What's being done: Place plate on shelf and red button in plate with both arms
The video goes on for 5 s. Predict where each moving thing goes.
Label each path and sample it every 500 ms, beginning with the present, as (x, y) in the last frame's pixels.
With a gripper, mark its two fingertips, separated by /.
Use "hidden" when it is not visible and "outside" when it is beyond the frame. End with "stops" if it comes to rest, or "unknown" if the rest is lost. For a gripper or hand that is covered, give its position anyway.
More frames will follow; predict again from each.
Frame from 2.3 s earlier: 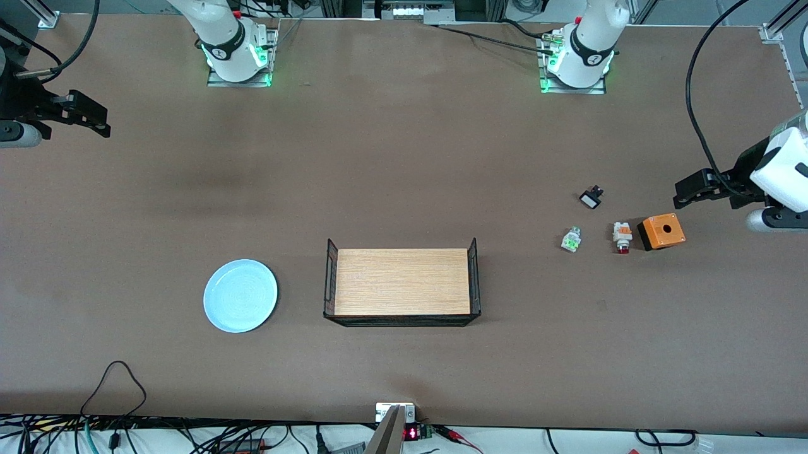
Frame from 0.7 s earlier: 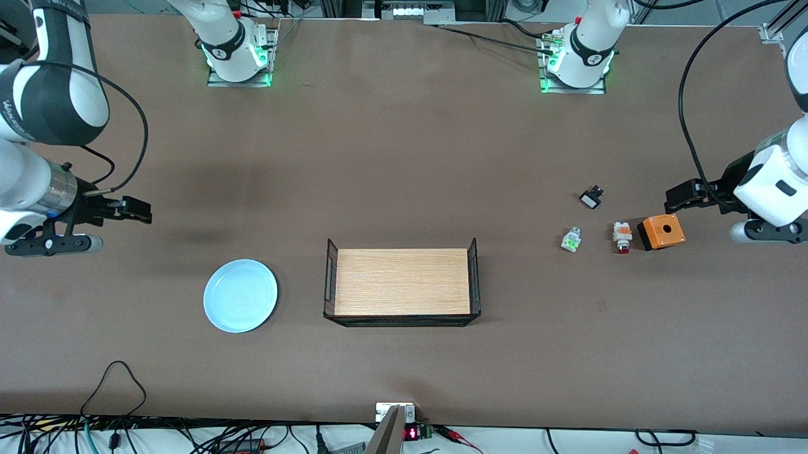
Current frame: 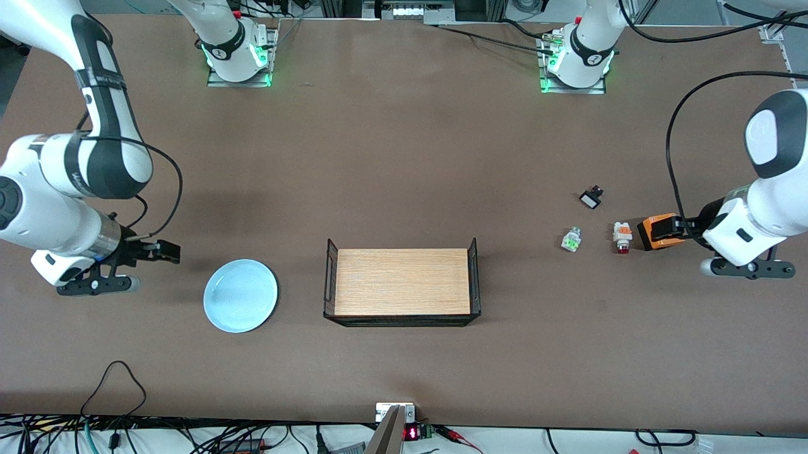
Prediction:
light blue plate: (240, 295) (240, 295) (240, 295) (240, 295) (240, 295) (240, 295) (239, 294) (238, 291) (237, 289) (232, 278) (221, 256)
red button with white body: (622, 237) (622, 237) (622, 237) (622, 237) (622, 237) (621, 237) (626, 237) (639, 236) (652, 236) (670, 236) (693, 236)
robot's left gripper: (653, 238)/(697, 239) (626, 242)/(665, 244) (616, 240)/(652, 242) (613, 236)/(646, 237) (606, 233)/(638, 234) (610, 233)/(628, 234) (613, 234)/(627, 235) (628, 231)/(643, 233) (639, 232)/(657, 234) (659, 222)/(678, 224) (690, 215)/(711, 216)
robot's right gripper: (136, 263)/(176, 261) (162, 295)/(198, 292) (179, 297)/(213, 294) (184, 297)/(218, 294) (189, 299)/(223, 296) (195, 298)/(220, 295) (198, 297)/(211, 296) (202, 296)/(209, 295) (204, 296)/(205, 296) (186, 282)/(187, 282) (171, 267)/(173, 267)

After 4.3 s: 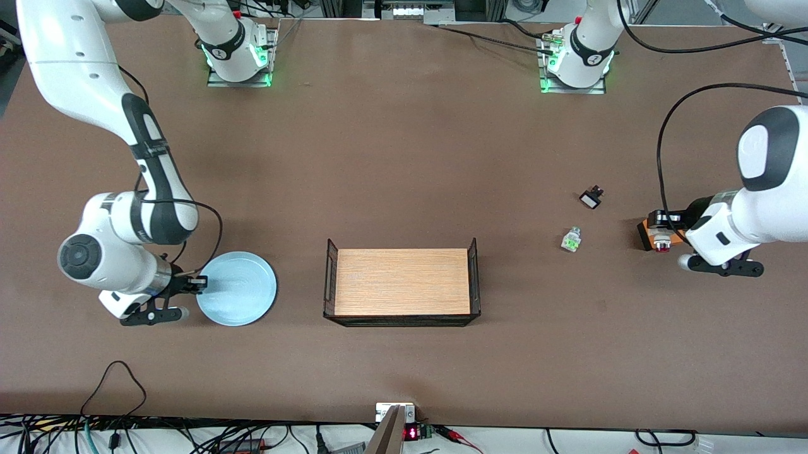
light blue plate: (236, 288) (225, 265) (214, 242) (229, 231) (287, 237) (344, 243) (387, 251) (398, 262) (408, 273) stops
red button with white body: (660, 236) (684, 236) (708, 236) (721, 235) (718, 234) (714, 233) (711, 232) (709, 231) stops
robot's left gripper: (649, 224)/(668, 226) (678, 216)/(698, 218) (705, 221)/(726, 221) (703, 223)/(725, 223) (696, 219)/(718, 219) (694, 218)/(716, 219) (694, 218)/(716, 218) (694, 217)/(715, 217) stops
robot's right gripper: (197, 290)/(198, 290) (177, 273)/(178, 273) (159, 250)/(160, 250) (170, 228)/(172, 228) (237, 210)/(238, 210) (308, 214)/(309, 215) (344, 241)/(345, 242) (365, 263)/(366, 263) (371, 269)/(372, 269) (367, 270)/(368, 271) (360, 271)/(368, 273)

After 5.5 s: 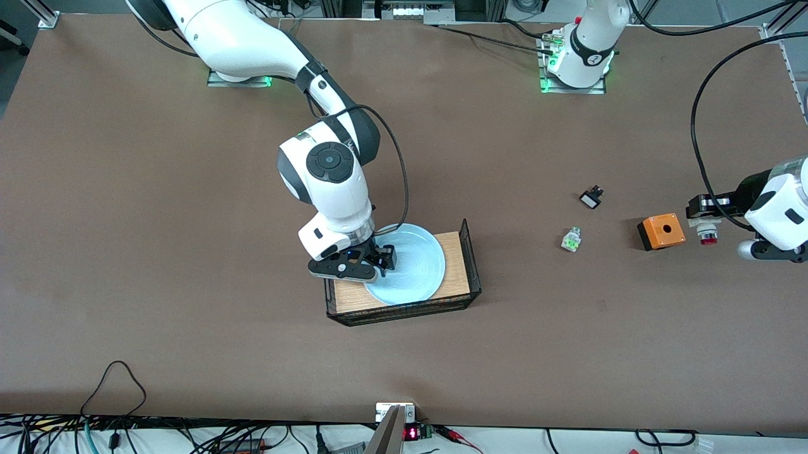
red button with white body: (706, 228) (701, 226) (677, 209) (607, 183) (508, 177) (448, 200) (440, 219) (432, 237) (431, 250) (427, 253) (425, 257)
robot's left gripper: (688, 214)/(710, 214) (683, 212)/(705, 212) (674, 199)/(695, 199) (593, 170)/(614, 166) (487, 169)/(505, 161) (435, 197)/(451, 188) (426, 219)/(441, 210) (416, 235)/(430, 226) (415, 246)/(428, 237) (411, 249)/(425, 240) (410, 251)/(423, 242)
robot's right gripper: (347, 269)/(381, 273) (339, 256)/(379, 262) (325, 243)/(367, 251) (292, 221)/(339, 227) (165, 234)/(219, 224) (100, 220)/(157, 206) (90, 204)/(148, 190) (84, 203)/(141, 190) (91, 208)/(144, 196) (79, 184)/(130, 176) (58, 170)/(106, 164)

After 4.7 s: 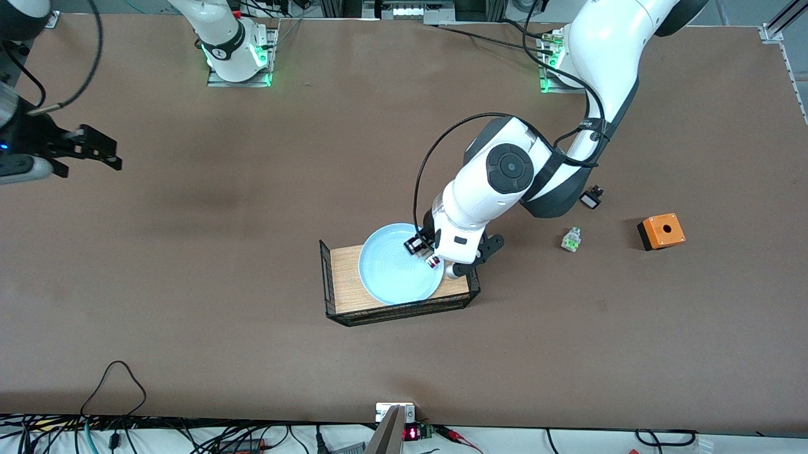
robot's left gripper: (410, 250)/(423, 241) (409, 253)/(426, 242) (403, 257)/(437, 240) (415, 254)/(450, 236) (464, 240)/(504, 224) (571, 265)/(615, 251) (672, 266)/(723, 260) (675, 221)/(726, 230) (676, 213)/(728, 219) (665, 204)/(717, 209) (667, 201)/(719, 204)
robot's right gripper: (67, 173)/(116, 166) (60, 168)/(110, 162) (60, 167)/(111, 161) (62, 168)/(113, 162) (63, 169)/(115, 162) (80, 154)/(129, 146) (87, 155)/(136, 146) (128, 154)/(179, 148) (79, 169)/(129, 159) (69, 168)/(119, 156) (66, 161)/(117, 156)

